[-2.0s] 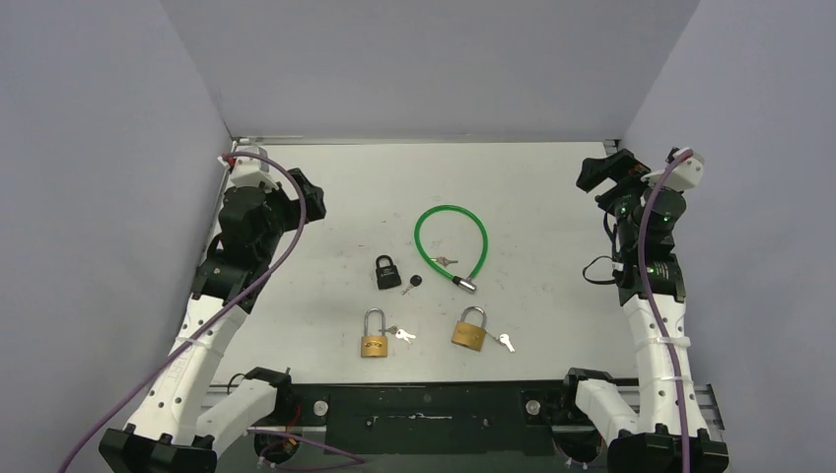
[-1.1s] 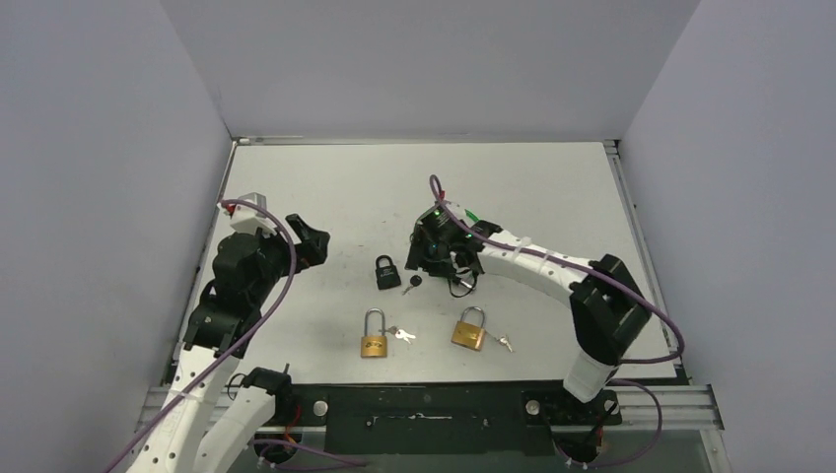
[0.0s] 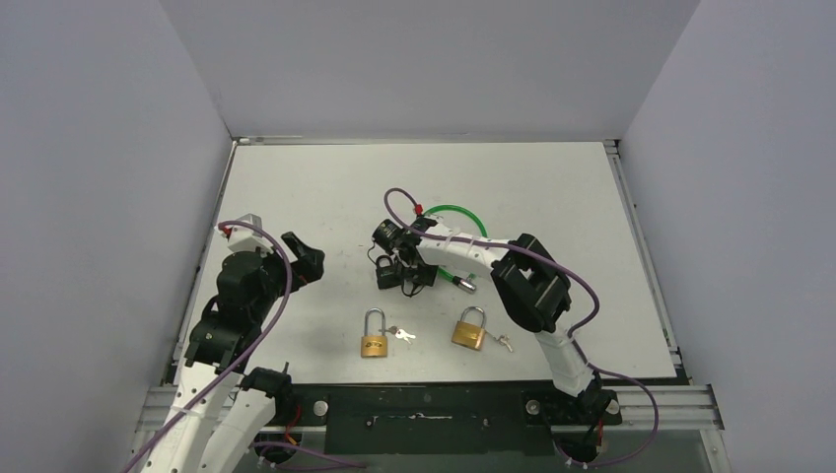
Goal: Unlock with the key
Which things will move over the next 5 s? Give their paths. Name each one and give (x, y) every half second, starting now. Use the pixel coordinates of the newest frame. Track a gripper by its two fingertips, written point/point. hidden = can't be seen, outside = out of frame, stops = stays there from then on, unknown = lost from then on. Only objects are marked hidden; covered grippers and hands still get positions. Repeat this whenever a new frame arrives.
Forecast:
black-headed key: (413, 284) (413, 284) (407, 269) (404, 266) (409, 264) (415, 261) (421, 260) (419, 265) (417, 270) (417, 271) (427, 264)
robot's left gripper: (285, 266)/(321, 252) (304, 275)/(337, 261) (361, 287)/(384, 273) (397, 283)/(407, 277) (407, 275)/(408, 275) (415, 253)/(415, 253) (414, 268)/(414, 269) (409, 276)/(409, 277) (409, 279)/(409, 280) (409, 279)/(409, 280) (376, 246)/(403, 253)
robot's right gripper: (410, 278)/(426, 282) (413, 278)/(424, 281) (405, 261)/(415, 267) (402, 260)/(411, 267) (402, 255)/(415, 265) (426, 220)/(449, 215) (421, 260)/(424, 256) (419, 267)/(421, 262) (414, 268)/(415, 263) (417, 274)/(418, 271) (430, 263)/(432, 261)

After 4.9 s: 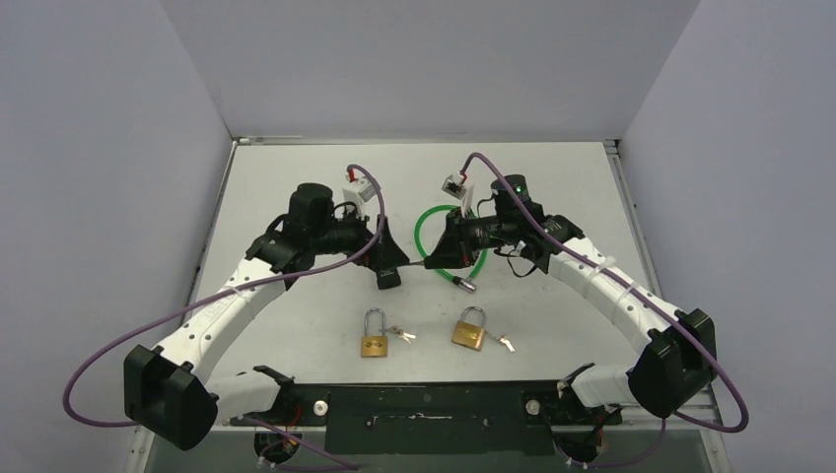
black padlock: (387, 273) (387, 273) (387, 273) (394, 268) (394, 252) (391, 236) (388, 225) (387, 228) stops
black-headed key: (422, 263) (461, 272) (465, 276) (463, 269) (451, 259) (427, 254) (410, 250) (408, 247) (406, 243) stops
robot's left gripper: (386, 248)/(408, 259) (356, 267)/(389, 260) (371, 272)/(400, 267) (379, 277)/(398, 273) (379, 237)/(389, 221) (389, 230)/(391, 209) (395, 230)/(398, 210) (394, 235)/(398, 216) stops
robot's right gripper: (425, 265)/(427, 262) (458, 273)/(462, 272) (465, 277)/(469, 276) (470, 275)/(474, 274) (452, 249)/(456, 248) (419, 250)/(422, 249) (413, 251)/(416, 249) (407, 240)/(411, 238) stops

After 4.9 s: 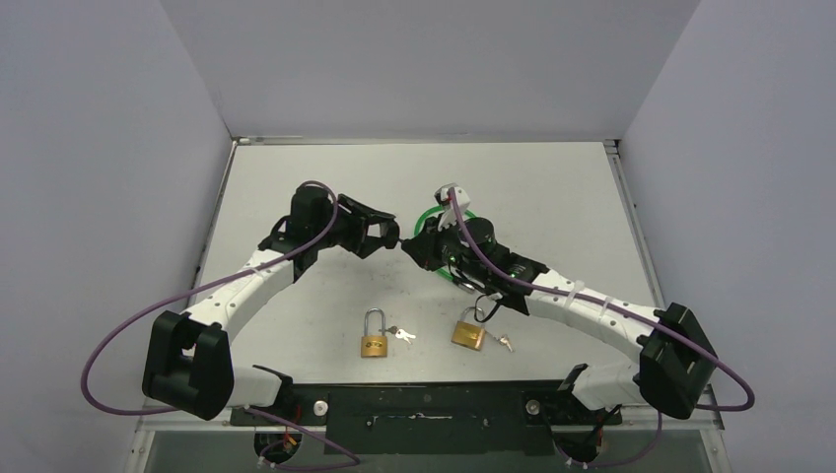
black padlock: (384, 233) (379, 229) (374, 226) (370, 222) (372, 216) (374, 210) (377, 200) (385, 191) (396, 202) (398, 210) (398, 212)
black-headed key: (404, 243) (397, 238) (390, 234) (386, 229) (387, 223) (388, 218) (391, 212) (395, 215) (395, 231) (393, 237) (393, 240)
robot's left gripper: (389, 238)/(394, 219) (380, 232)/(384, 212) (372, 231)/(377, 212) (370, 230)/(374, 210) (369, 229)/(372, 209) (369, 230)/(372, 211) (376, 206)/(380, 189) (378, 191)/(388, 184) (394, 198)/(405, 211) (397, 204)/(407, 220) (394, 200)/(411, 228)
robot's right gripper: (404, 243)/(408, 242) (394, 237)/(398, 236) (386, 234)/(391, 233) (382, 232)/(387, 231) (374, 226)/(379, 226) (377, 228)/(382, 228) (388, 209)/(390, 212) (417, 191)/(440, 192) (401, 181)/(425, 169) (394, 196)/(400, 193) (394, 205)/(396, 204)

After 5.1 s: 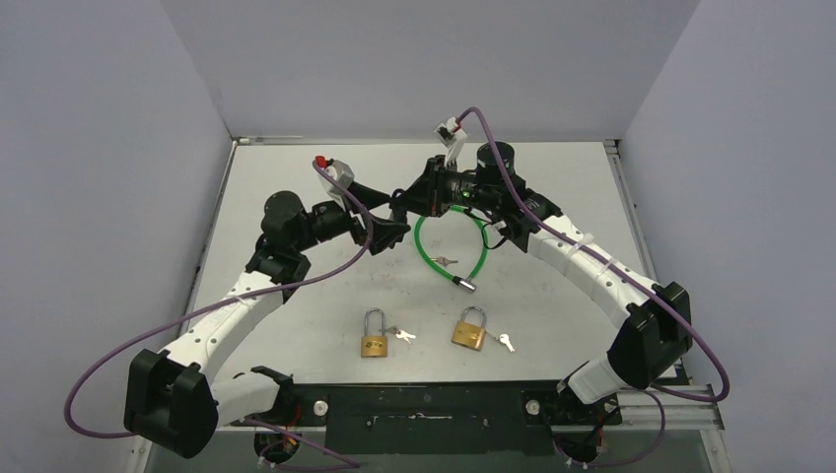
black padlock: (398, 212) (400, 215) (402, 218) (405, 215) (401, 214) (368, 221) (347, 218) stops
black-headed key: (393, 240) hidden hidden hidden hidden (358, 247) (346, 237) (341, 233) stops
robot's left gripper: (391, 197)/(410, 225) (400, 207)/(413, 220) (404, 215)/(421, 235) (406, 227)/(417, 238) (407, 230)/(413, 235) (375, 235)/(381, 233) (348, 226)/(354, 220) (345, 223)/(358, 210) (327, 231)/(348, 217) (309, 228)/(334, 216) (307, 249)/(332, 236)
robot's right gripper: (393, 202)/(396, 200) (392, 204)/(395, 203) (396, 207)/(398, 206) (398, 201)/(400, 200) (402, 195)/(409, 191) (422, 183)/(440, 188) (431, 198)/(451, 205) (433, 198)/(454, 206) (438, 206)/(461, 214) (398, 274)/(419, 263) (396, 333)/(409, 317)

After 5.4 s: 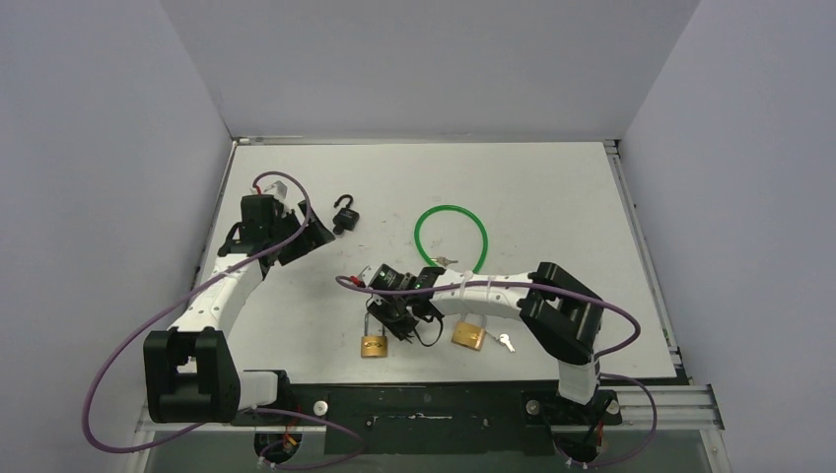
bunch of silver keys: (401, 335) (400, 335) (398, 333) (402, 310) (409, 278) (412, 249) (414, 241) (415, 240) (417, 232) (419, 217) (418, 197)
robot's left gripper: (307, 250)/(332, 237) (307, 253)/(333, 240) (306, 254)/(331, 239) (314, 261)/(334, 242) (360, 257)/(378, 248) (403, 231)/(411, 248) (422, 238)/(423, 240) (422, 245)/(423, 247) (423, 251)/(423, 253) (418, 221)/(422, 240) (390, 174)/(396, 183)
robot's right gripper: (396, 334)/(403, 324) (395, 327)/(399, 323) (399, 325)/(401, 322) (403, 303)/(406, 300) (408, 275)/(411, 273) (413, 236)/(415, 234) (415, 230)/(417, 228) (413, 233)/(424, 225) (410, 241)/(412, 239) (422, 210)/(424, 208) (431, 172)/(432, 171)

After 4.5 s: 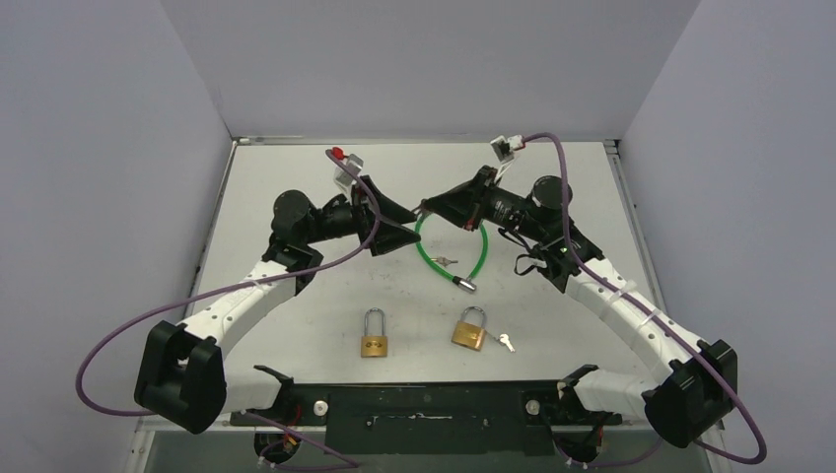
bunch of silver keys: (421, 209) (418, 196) (416, 183) (417, 182) (420, 188) (423, 208) (426, 227) (430, 230) (434, 234) (438, 238) (445, 241)
robot's left gripper: (417, 216)/(420, 234) (388, 172)/(394, 181) (407, 168)/(410, 172) (411, 174)/(411, 175) (411, 176)/(411, 178) (415, 205)/(415, 207) (415, 213)/(415, 215) (414, 207)/(415, 214) (338, 171)/(369, 183) (306, 252)/(341, 238) (346, 333)/(384, 325)
robot's right gripper: (424, 203)/(426, 201) (431, 172)/(432, 171) (424, 171)/(425, 170) (424, 172)/(424, 172) (440, 171)/(450, 163) (433, 202)/(435, 184) (422, 221)/(424, 214) (422, 220)/(422, 218) (432, 220)/(434, 218) (437, 228)/(439, 226) (443, 231)/(445, 230)

